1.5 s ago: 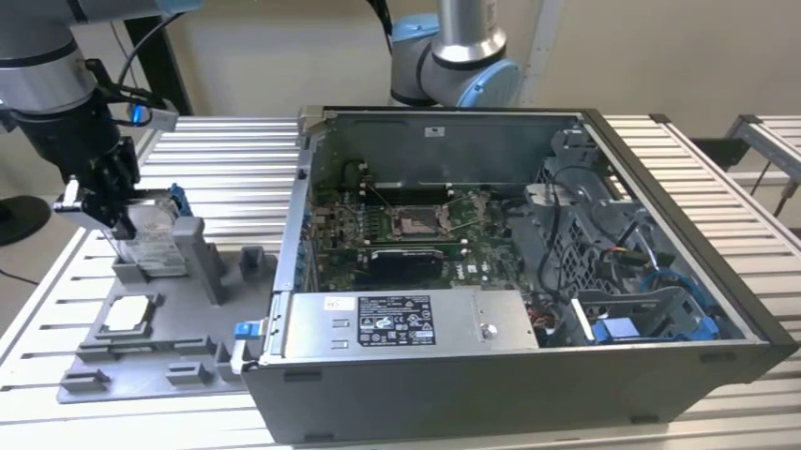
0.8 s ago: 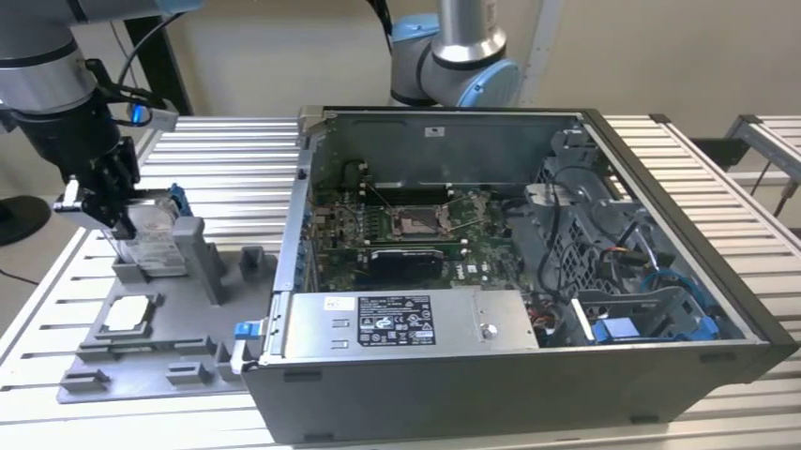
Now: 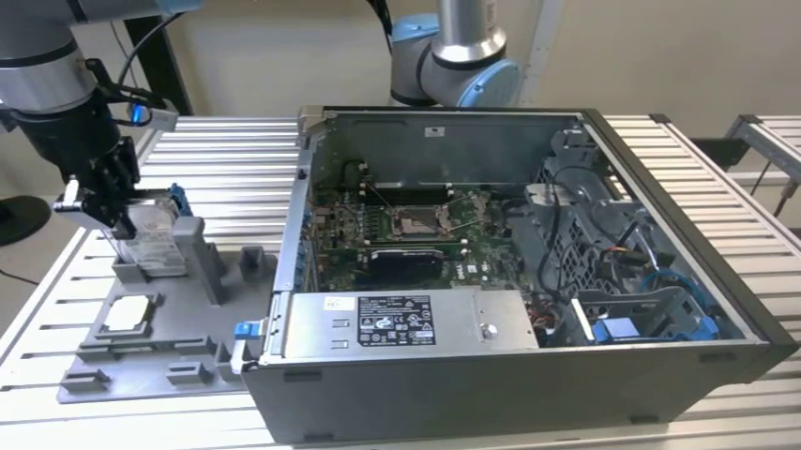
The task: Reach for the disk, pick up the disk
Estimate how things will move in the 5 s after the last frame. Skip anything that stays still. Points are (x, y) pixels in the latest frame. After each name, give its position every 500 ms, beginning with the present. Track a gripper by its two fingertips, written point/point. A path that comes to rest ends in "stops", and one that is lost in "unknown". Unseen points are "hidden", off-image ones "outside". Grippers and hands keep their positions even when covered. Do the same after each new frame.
hard disk in blue caddy: (155, 234) (153, 230) (150, 226) (148, 222) (143, 216) (138, 205) (131, 191) (126, 179) (121, 168) (116, 156) (111, 145)
gripper: (133, 228)/(133, 228) (130, 225)/(130, 225) (127, 219)/(127, 219) (125, 216)/(125, 216) (121, 210)/(121, 210) (113, 196)/(113, 196) (104, 181)/(104, 181) (95, 166)/(95, 166) (89, 155)/(89, 155) (82, 143)/(82, 143) (77, 136)/(77, 136)

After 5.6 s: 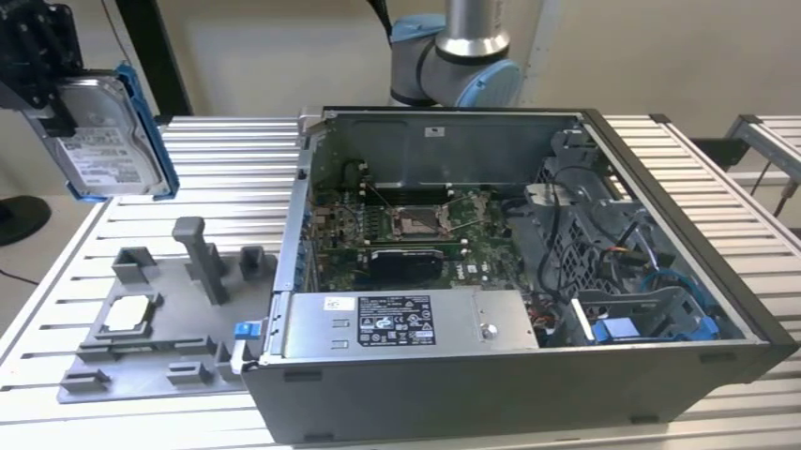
hard disk in blue caddy: (106, 136) (102, 128) (98, 120) (93, 110) (89, 101) (84, 91) (81, 86) (78, 80) (75, 74) (73, 69) (73, 68)
gripper: (72, 126)/(72, 126) (67, 118)/(67, 118) (62, 110)/(62, 110) (56, 100)/(56, 100) (50, 90)/(50, 90) (44, 81)/(44, 81) (40, 73)/(40, 73) (33, 62)/(33, 62) (30, 57)/(30, 57) stops

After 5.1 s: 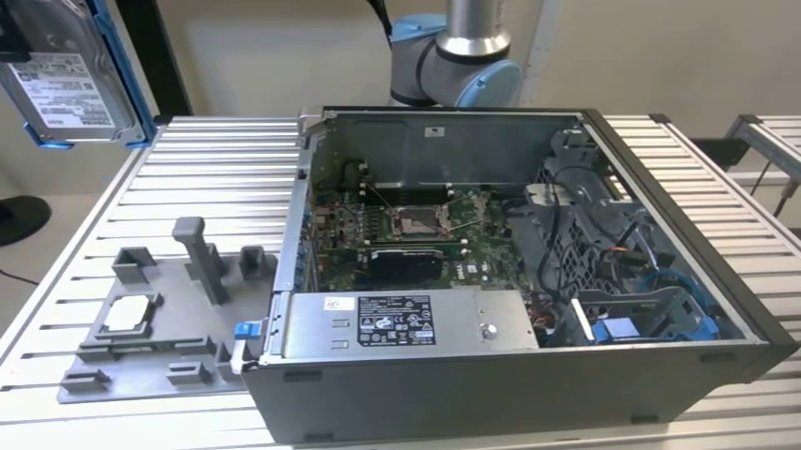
hard disk in blue caddy: (73, 67) (81, 68) (94, 69) (114, 70) (134, 70) (153, 70) (175, 70) (197, 70) (217, 70) (235, 70) (252, 71)
gripper: (30, 57)/(30, 57) (43, 56)/(43, 56) (60, 56)/(60, 56) (82, 56)/(82, 56) (105, 56)/(105, 56) (125, 56)/(125, 56) (147, 56)/(147, 56) (170, 56)/(170, 56) (192, 56)/(192, 56) (214, 56)/(214, 56) (234, 56)/(234, 56)

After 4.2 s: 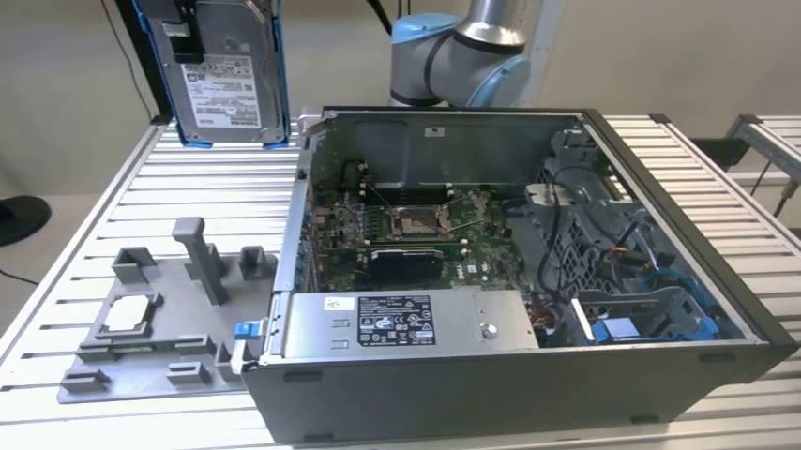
hard disk in blue caddy: (225, 70) (242, 70) (259, 71) (275, 71) (291, 71) (307, 71) (320, 71) (333, 71) (346, 71) (362, 71) (373, 71)
gripper: (201, 56)/(201, 56) (222, 56)/(222, 56) (241, 56)/(241, 56) (258, 56)/(258, 56) (274, 56)/(274, 56) (289, 56)/(289, 56) (303, 56)/(303, 56) (317, 56)/(317, 56) (331, 57)/(331, 57) (346, 57)/(346, 57) (360, 57)/(360, 57)

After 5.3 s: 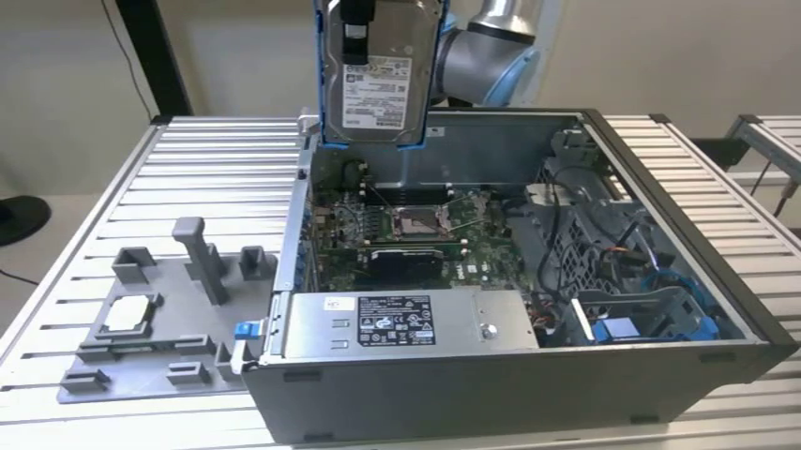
hard disk in blue caddy: (379, 71) (395, 71) (410, 71) (423, 72) (436, 72) (451, 72) (467, 72) (480, 72) (494, 73) (508, 74) (524, 74)
gripper: (368, 57)/(368, 57) (382, 57)/(382, 57) (396, 57)/(396, 57) (410, 57)/(410, 57) (424, 57)/(424, 57) (439, 57)/(439, 57) (453, 58)/(453, 58) (466, 58)/(466, 58) (480, 58)/(480, 58) (494, 58)/(494, 58) (509, 58)/(509, 58)

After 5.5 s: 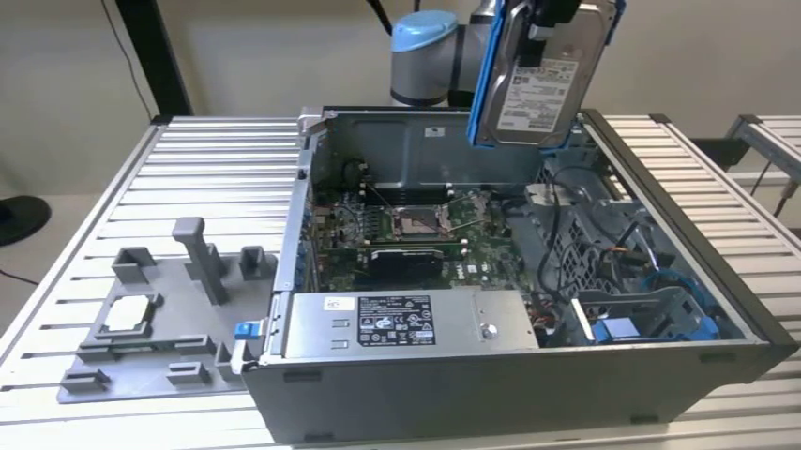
hard disk in blue caddy: (541, 74) (561, 74) (582, 75) (596, 75) (603, 75) (606, 76) (611, 79) (616, 81) (625, 87) (635, 94) (646, 101)
gripper: (530, 58)/(530, 58) (551, 58)/(551, 58) (571, 58)/(571, 58) (585, 58)/(585, 58) (593, 59)/(593, 59) (594, 59)/(594, 59) (598, 60)/(598, 60) (603, 63)/(603, 63) (612, 69)/(612, 69) (622, 76)/(622, 76) (633, 83)/(633, 83)

